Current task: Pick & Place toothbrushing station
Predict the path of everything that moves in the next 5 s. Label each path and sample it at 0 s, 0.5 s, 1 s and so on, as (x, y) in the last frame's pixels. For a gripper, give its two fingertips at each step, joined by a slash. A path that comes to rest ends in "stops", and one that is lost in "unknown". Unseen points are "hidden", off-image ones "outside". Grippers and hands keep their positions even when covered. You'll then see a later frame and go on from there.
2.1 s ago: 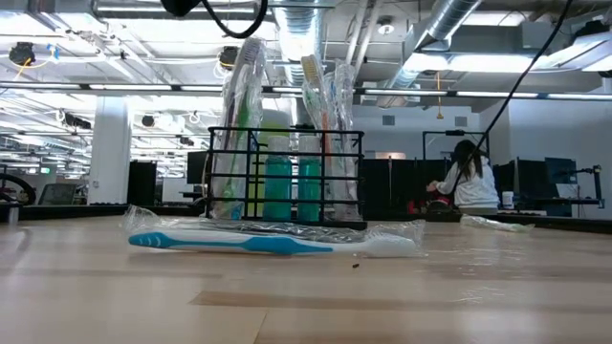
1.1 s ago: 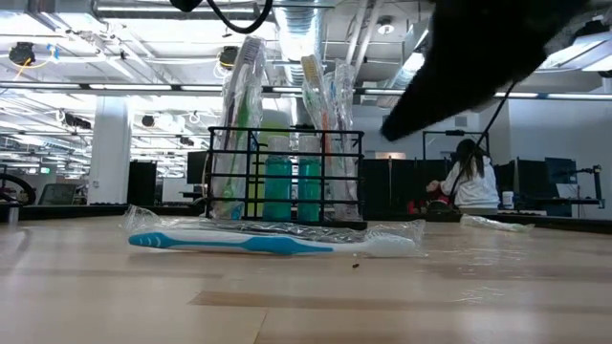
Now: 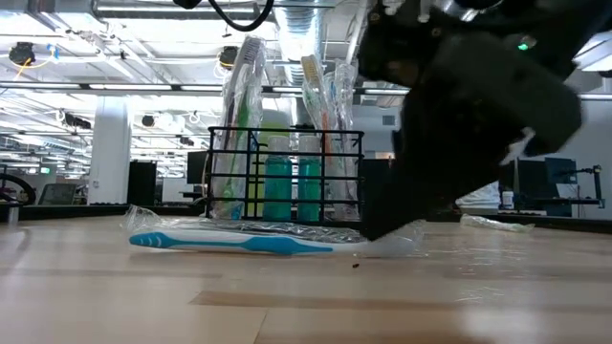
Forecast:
wrapped blue and white toothbrush: (274, 239) (272, 241) (274, 240) (337, 147) (368, 58) hidden hidden hidden hidden hidden hidden
robot's right gripper: (361, 232)/(364, 224) (323, 282)/(328, 267) (334, 277)/(335, 277) (390, 170)/(390, 170) (419, 65)/(419, 65) outside outside outside outside outside outside

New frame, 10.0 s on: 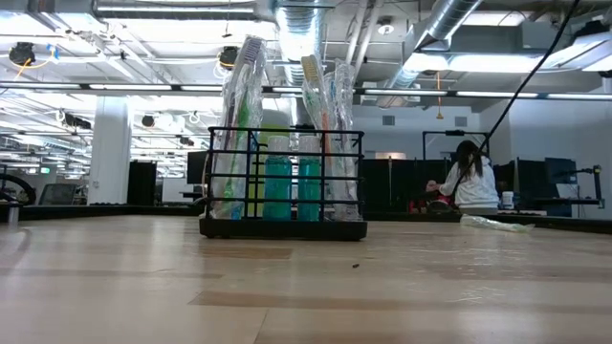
wrapped blue and white toothbrush: hidden (329, 29) (344, 40) (342, 69) (341, 108) (343, 123) (344, 128) stops
robot's right gripper: outside outside outside (332, 36)/(332, 37) (328, 83)/(328, 84) (331, 85)/(335, 91) (354, 66)/(357, 74) (436, 109)/(441, 112) (468, 150)/(476, 148) (466, 181)/(474, 180) (470, 202)/(479, 201)

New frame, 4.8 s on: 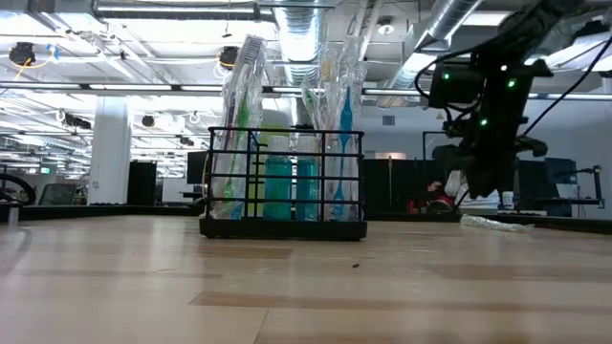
wrapped green and white toothbrush: (496, 224) (496, 224) (497, 224) (496, 223) (488, 219) (466, 178) (434, 105) (421, 46) (421, 14) (385, 9) (357, 10)
robot's right gripper: (476, 198)/(485, 196) (476, 202)/(485, 201) (480, 215)/(490, 214) (479, 230)/(489, 228) (479, 229)/(480, 229) (450, 184)/(451, 185) (417, 110)/(417, 111) (396, 14)/(397, 15) outside outside outside

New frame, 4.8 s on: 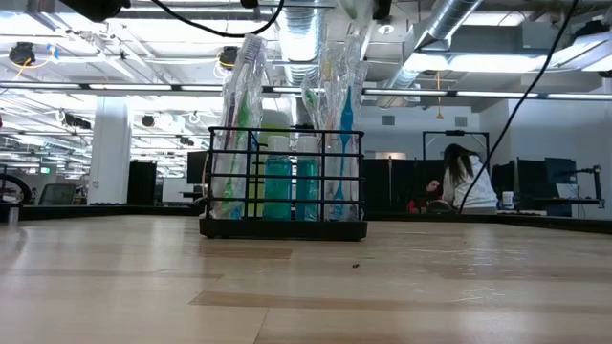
wrapped green and white toothbrush: (358, 10) (356, 10) (358, 8) (361, 6) (361, 8) (358, 10) (355, 11) (335, 14) (298, 11) (246, 36) (233, 52)

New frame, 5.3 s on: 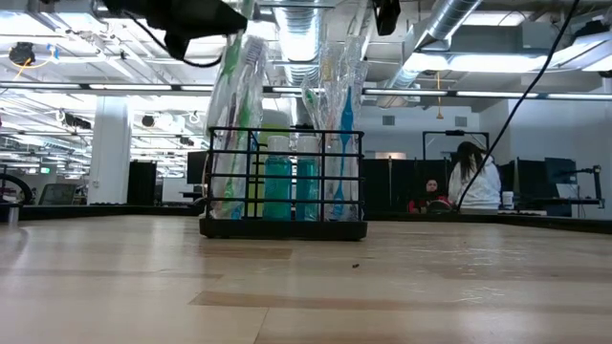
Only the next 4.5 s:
wrapped green and white toothbrush: (230, 65) (234, 91) (228, 114) (228, 131) (228, 140) stops
robot's left gripper: (246, 25)/(246, 25) (248, 49)/(248, 48) (233, 70)/(233, 70) (239, 91)/(239, 91) (245, 99)/(245, 98) (244, 105)/(244, 102) (243, 104)/(243, 96) (212, 89)/(209, 81) (196, 46)/(193, 37) (193, 45)/(191, 37)
robot's right gripper: outside outside outside outside outside outside outside outside outside (375, 10)/(376, 15)

